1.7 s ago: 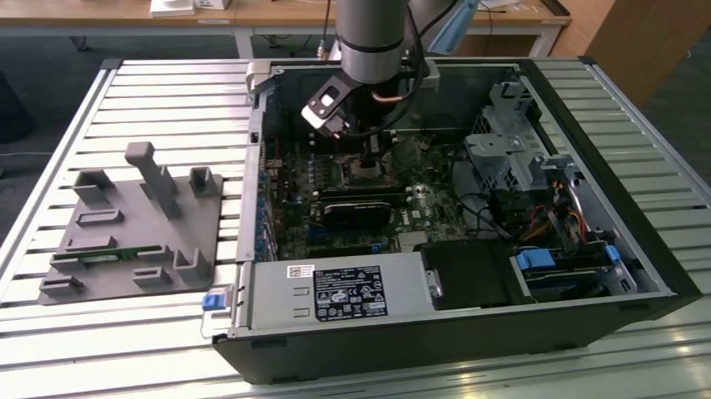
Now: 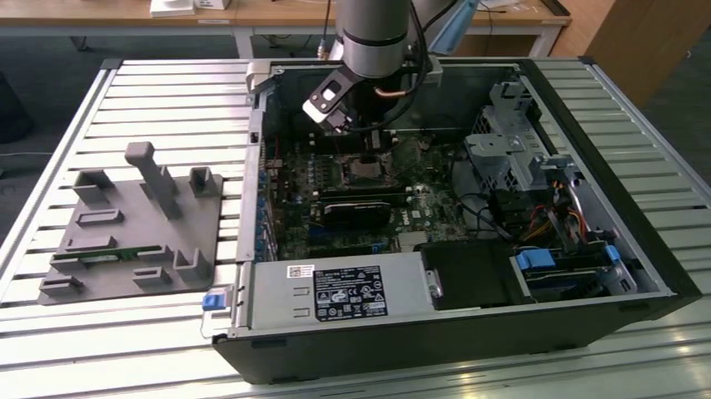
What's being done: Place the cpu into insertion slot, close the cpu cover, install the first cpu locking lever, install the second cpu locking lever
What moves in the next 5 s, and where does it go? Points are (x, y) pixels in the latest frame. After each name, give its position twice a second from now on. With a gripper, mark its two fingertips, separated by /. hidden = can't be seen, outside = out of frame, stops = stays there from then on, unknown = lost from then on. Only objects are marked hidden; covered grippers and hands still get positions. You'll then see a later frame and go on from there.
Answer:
gripper: (367, 169)/(367, 168) (367, 168)/(367, 167) (368, 166)/(367, 166) (368, 163)/(368, 162) (368, 156)/(368, 156) (368, 152)/(368, 152) (369, 154)/(369, 154) (371, 153)/(370, 152) (383, 152)/(382, 151) (388, 150)/(388, 150) (394, 150)/(394, 149)

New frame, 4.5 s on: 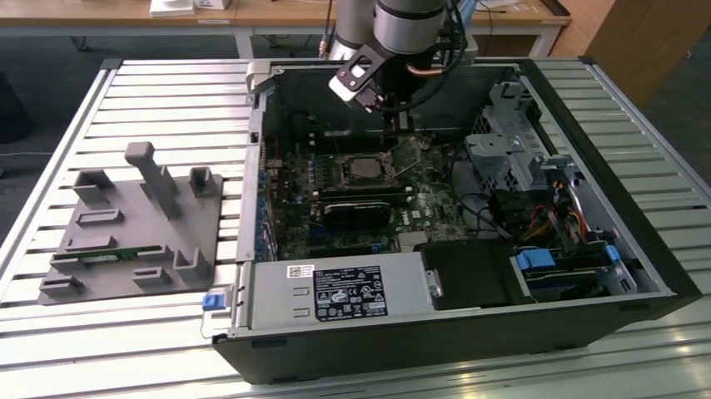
gripper: (388, 150)/(388, 150) (394, 150)/(394, 149) (403, 149)/(403, 149) (409, 149)/(409, 149) (415, 149)/(415, 149) (417, 149)/(417, 149) (419, 149)/(419, 149) (422, 149)/(422, 149) (427, 149)/(426, 149) stops

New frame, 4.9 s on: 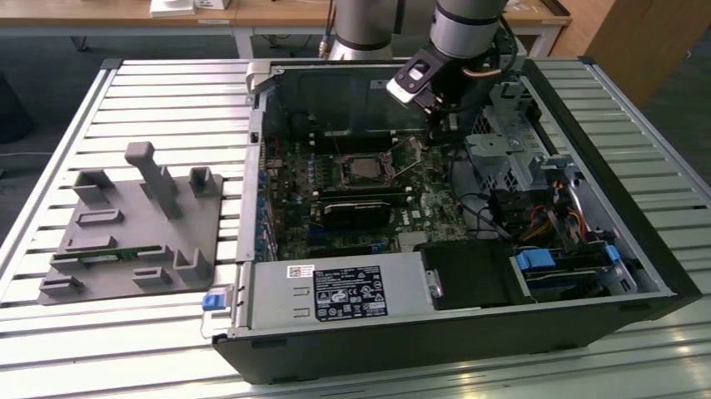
metal cpu socket cover: (404, 156) (404, 156) (403, 156) (400, 155) (397, 154) (394, 153) (390, 153) (385, 154) (381, 154) (376, 155) (373, 157)
gripper: (429, 151)/(429, 151) (428, 153)/(428, 153) (424, 154)/(424, 153) (419, 154)/(419, 154) (413, 154)/(413, 154) (410, 155)/(410, 154) (407, 155)/(407, 154) (405, 155)/(404, 154) (400, 156)/(400, 155) (396, 156)/(396, 156) (394, 157)/(394, 157)

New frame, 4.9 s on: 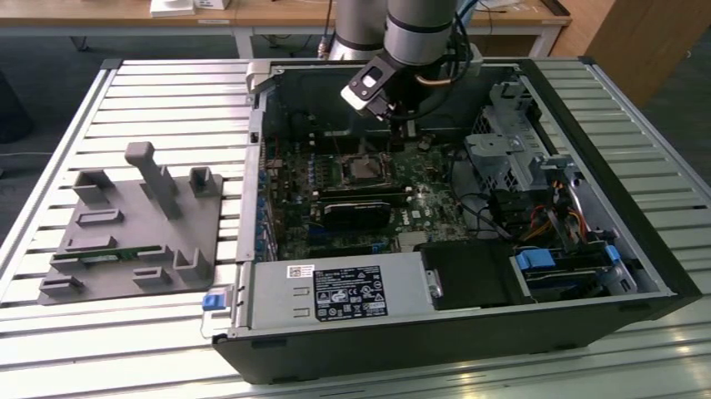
metal cpu socket cover: (374, 155) (368, 163) stops
gripper: (394, 157)/(394, 157) (389, 159)/(389, 159) (385, 163)/(384, 162) (379, 166)/(379, 166) (372, 168)/(372, 168) (367, 170)/(366, 169) (363, 170)/(363, 170) (358, 172)/(358, 171) (356, 173)/(356, 172) stops

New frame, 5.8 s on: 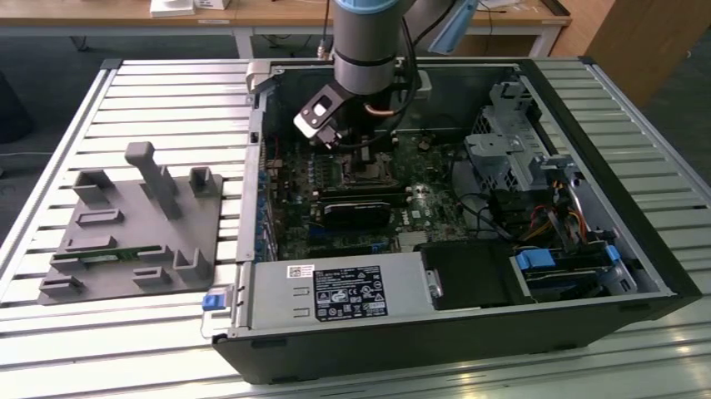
gripper: (357, 176)/(357, 176) (359, 173)/(358, 172) (363, 172)/(363, 172) (367, 172)/(366, 172) (367, 172)/(367, 172) (367, 169)/(367, 168) (368, 163)/(368, 163) (369, 156)/(369, 155) (370, 148)/(370, 148) stops

